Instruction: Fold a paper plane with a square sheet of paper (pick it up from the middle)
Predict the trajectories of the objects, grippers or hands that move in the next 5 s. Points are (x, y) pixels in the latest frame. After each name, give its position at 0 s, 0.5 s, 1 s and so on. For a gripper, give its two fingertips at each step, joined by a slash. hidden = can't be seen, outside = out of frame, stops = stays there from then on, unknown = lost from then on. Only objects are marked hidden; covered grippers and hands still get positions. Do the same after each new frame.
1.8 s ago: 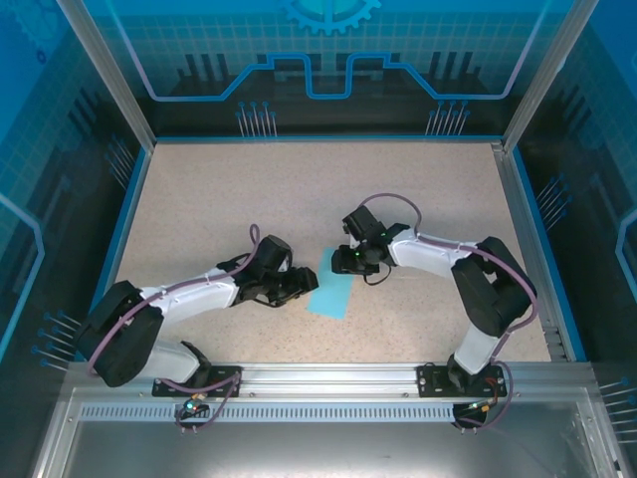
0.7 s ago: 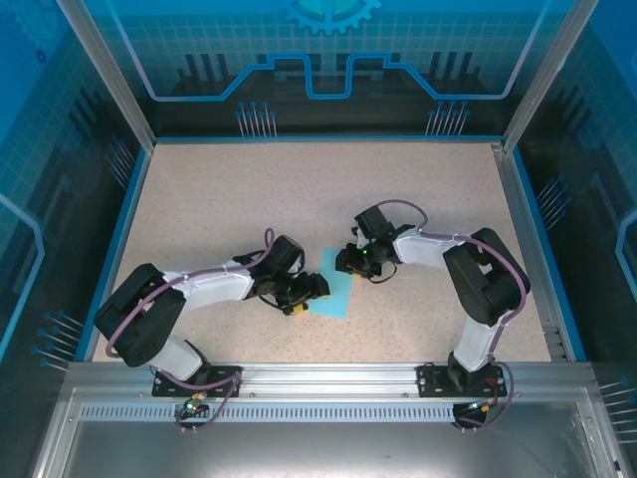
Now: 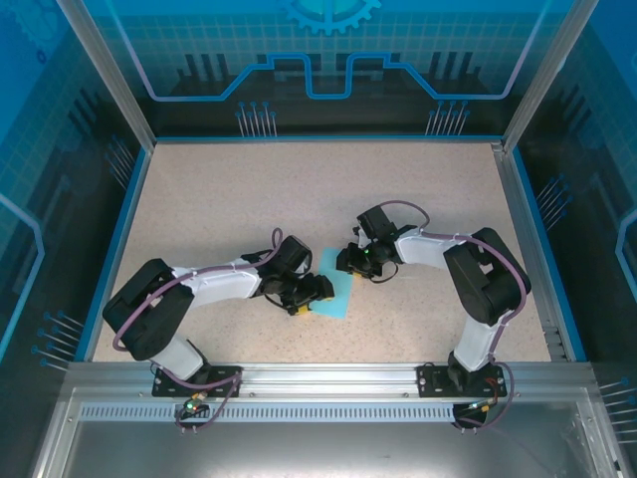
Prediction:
robot's left gripper: (311, 308)/(330, 299) (318, 301)/(334, 293) (332, 291)/(346, 284) (336, 289)/(346, 284) (335, 287)/(340, 285) (335, 288)/(339, 286) (335, 288)/(339, 286) (337, 290)/(341, 288) (341, 291)/(345, 289) stops
robot's right gripper: (340, 269)/(350, 273) (340, 269)/(350, 273) (340, 269)/(350, 273) (346, 269)/(354, 272) (354, 283)/(361, 285) (344, 287)/(350, 289) (346, 289)/(347, 289) stops

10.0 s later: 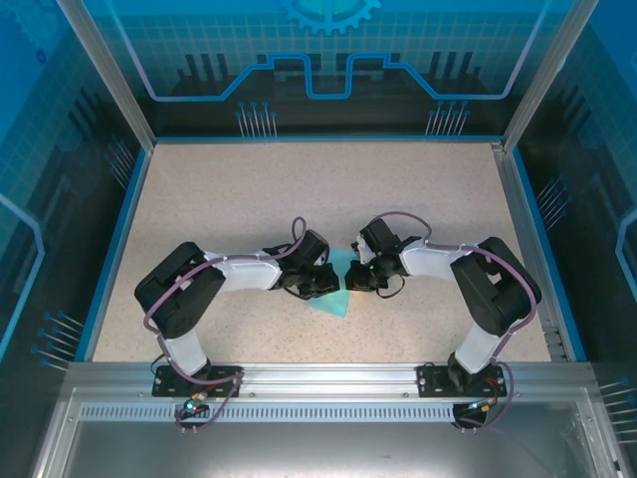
robot's left gripper: (334, 290)/(336, 289) (333, 291)/(335, 290) (336, 291)/(337, 290) (336, 291)/(337, 290) (331, 286)/(332, 286) (323, 279)/(325, 278) (313, 271)/(315, 270) (326, 268)/(329, 267) (325, 282)/(327, 282) stops
robot's right gripper: (348, 288)/(349, 288) (347, 285)/(349, 285) (345, 289)/(347, 289) (347, 294)/(348, 294) (346, 295)/(347, 295) (346, 295)/(347, 295) (346, 294)/(347, 295) (345, 294)/(347, 294) (345, 293)/(346, 293) (337, 291)/(339, 291) (331, 296)/(333, 295)

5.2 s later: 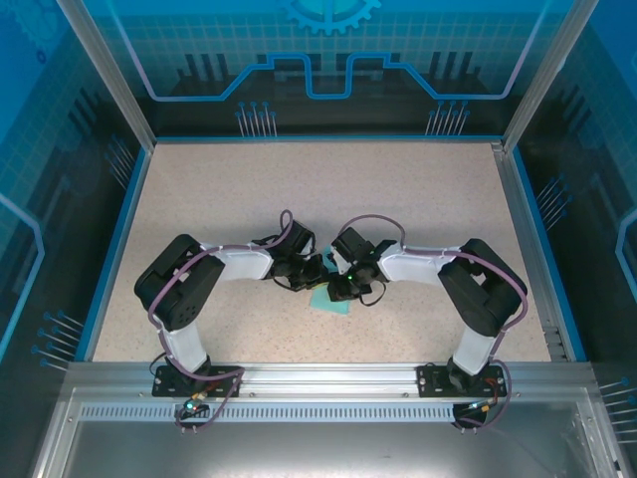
robot's left gripper: (326, 283)/(327, 283) (326, 283)/(327, 283) (327, 283)/(328, 283) (327, 283)/(328, 283) (327, 283)/(328, 283) (327, 283)/(328, 283) (327, 283)/(330, 282) (326, 274)/(336, 269) (317, 285)/(328, 279) (320, 288)/(329, 283) (326, 286)/(335, 281)
robot's right gripper: (333, 298)/(334, 298) (337, 303)/(339, 302) (344, 310)/(346, 310) (352, 316)/(354, 315) (335, 298)/(336, 298) (342, 306)/(343, 306) (354, 310)/(355, 310) (357, 288)/(370, 290) (345, 278)/(355, 280) (350, 279)/(352, 280) (352, 278)/(354, 278)

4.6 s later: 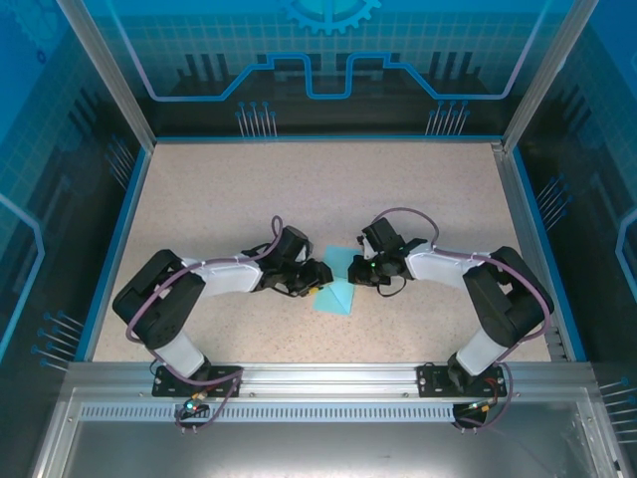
light blue folded paper: (337, 280) (337, 280) (337, 280) (335, 272) (306, 250) (273, 232) (283, 239) (291, 246) (298, 251) (303, 255) (303, 256)
robot's left gripper: (322, 287)/(331, 282) (326, 286)/(335, 281) (331, 284)/(337, 280) (336, 278)/(337, 278) (313, 242)/(313, 242) (280, 234)/(281, 234) (290, 249)/(291, 250) (303, 260)/(311, 264) (315, 244)/(338, 244) (243, 264)/(268, 247) (236, 272)/(260, 253)
robot's right gripper: (351, 279)/(353, 279) (353, 278)/(354, 279) (353, 278)/(355, 279) (357, 270)/(375, 273) (372, 260)/(406, 265) (386, 257)/(421, 267) (392, 257)/(425, 270) (394, 263)/(428, 276) (384, 265)/(415, 274) (298, 252)/(315, 252) (278, 258)/(293, 258)

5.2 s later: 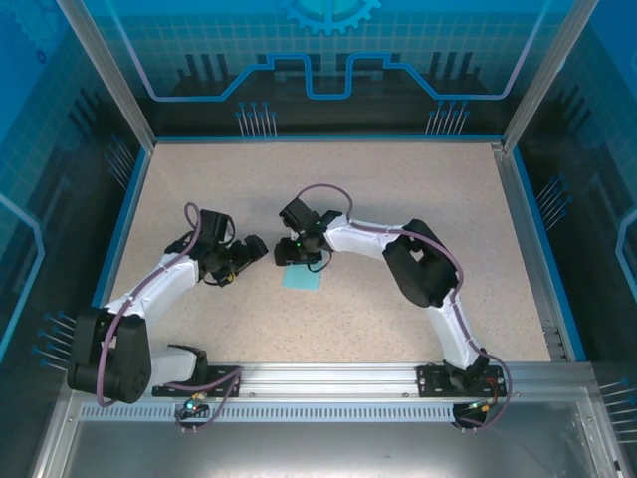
light blue folded paper: (304, 257) (331, 280) stops
robot's left gripper: (237, 272)/(262, 253) (260, 267)/(283, 252) (312, 264)/(325, 257) (319, 271)/(332, 264) (315, 274)/(328, 268) (315, 274)/(328, 268) (315, 275)/(328, 268) (315, 275)/(328, 268) (315, 275)/(328, 268) (316, 274)/(328, 268) (316, 266)/(329, 260)
robot's right gripper: (281, 262)/(296, 261) (310, 284)/(327, 282) (345, 291)/(364, 297) (341, 295)/(359, 302) (335, 301)/(354, 308) (331, 301)/(348, 308) (334, 300)/(351, 306) (327, 299)/(343, 306) (336, 301)/(340, 303) (331, 294)/(332, 295) (327, 290)/(328, 291)

